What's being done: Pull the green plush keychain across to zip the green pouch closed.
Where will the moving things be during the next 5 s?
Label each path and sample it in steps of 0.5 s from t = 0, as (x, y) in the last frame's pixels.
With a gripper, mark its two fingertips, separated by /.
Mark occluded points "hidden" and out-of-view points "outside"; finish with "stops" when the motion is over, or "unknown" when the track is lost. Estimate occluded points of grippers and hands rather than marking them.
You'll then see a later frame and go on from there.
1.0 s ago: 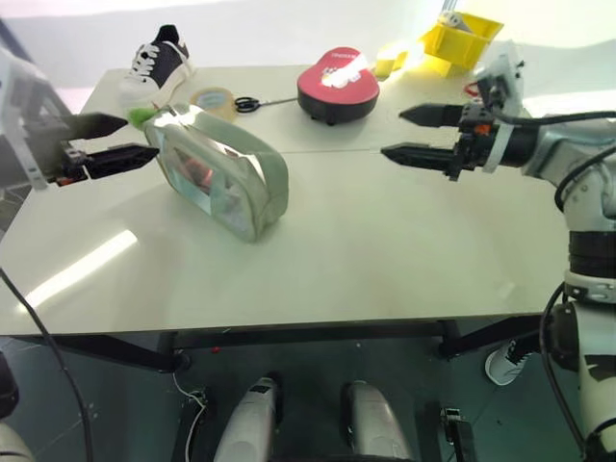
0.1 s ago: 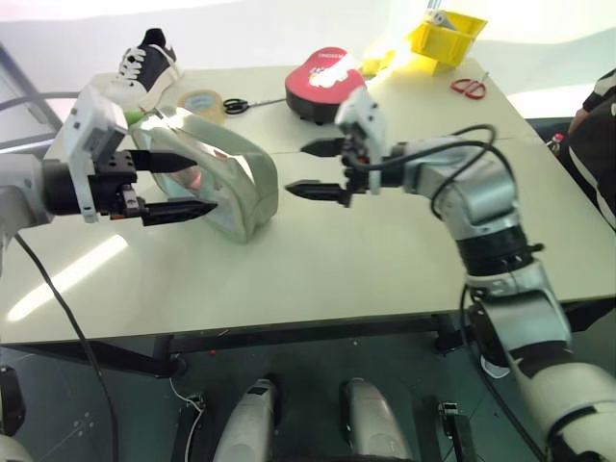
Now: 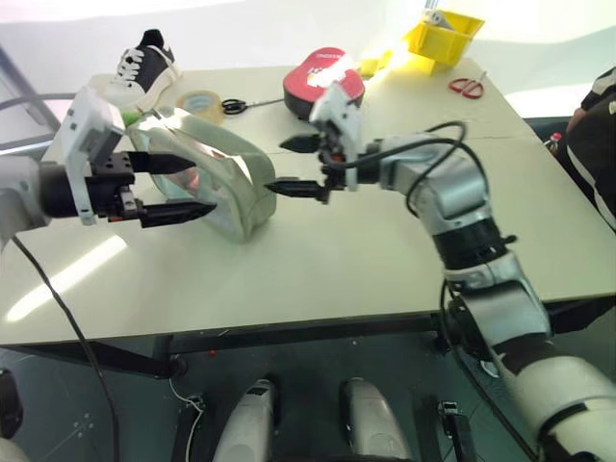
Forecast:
green zip pouch with clear window: (203, 174) (200, 175) (228, 171) (295, 170) (301, 170) (299, 169) (294, 177) (289, 183) (267, 218) stops
green plush keychain: (130, 119) (121, 122) (152, 118) (221, 124) (229, 124) (227, 125) (211, 151) (206, 157) (169, 222) (174, 220) (175, 208)
left gripper: (196, 164)/(218, 205) (171, 164)/(202, 205) (172, 162)/(203, 201) (181, 159)/(210, 198) (186, 161)/(214, 200) (188, 162)/(216, 201) (186, 160)/(213, 199) (185, 158)/(212, 197) (176, 156)/(204, 196) (145, 170)/(172, 208) (159, 198)/(178, 229)
right gripper: (278, 145)/(264, 186) (266, 154)/(249, 189) (296, 156)/(291, 164) (370, 145)/(361, 167) (345, 152)/(335, 184) (333, 160)/(327, 171) (335, 163)/(332, 174) (332, 174)/(330, 186) (322, 189)/(319, 201) (327, 205)/(325, 218) (325, 202)/(323, 214)

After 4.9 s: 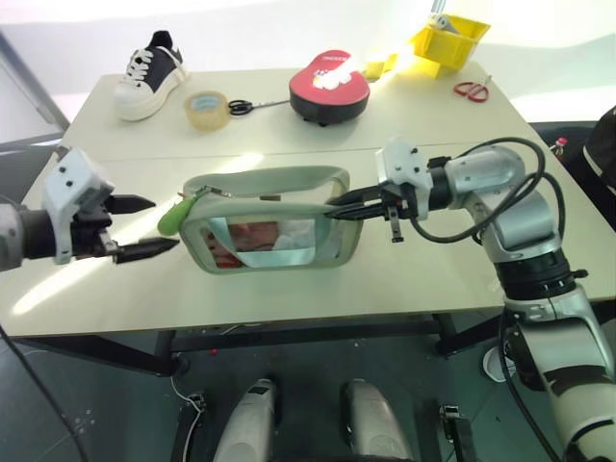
green zip pouch with clear window: (271, 219) (270, 213) (269, 215) (271, 216) (271, 214) (269, 213) (271, 213) (275, 212) (278, 216) (280, 218) (281, 208)
green plush keychain: (175, 218) (172, 168) (234, 181) (237, 182) (233, 181) (231, 181) (247, 176) (320, 151) (355, 167) (365, 177) (374, 132)
left gripper: (157, 204)/(180, 242) (169, 175)/(168, 181) (229, 177)/(229, 195) (168, 167)/(190, 212) (187, 201)/(196, 220) (198, 220)/(200, 225) (200, 219)/(202, 224) (204, 224)/(206, 228) (208, 227)/(210, 231) stops
right gripper: (325, 202)/(323, 215) (322, 200)/(321, 213) (321, 197)/(320, 210) (324, 195)/(322, 208) (321, 185)/(322, 217) (296, 153)/(298, 205) (243, 152)/(248, 204) (322, 146)/(321, 167) (359, 171)/(355, 179) (367, 184)/(362, 190) (374, 141)/(369, 146)

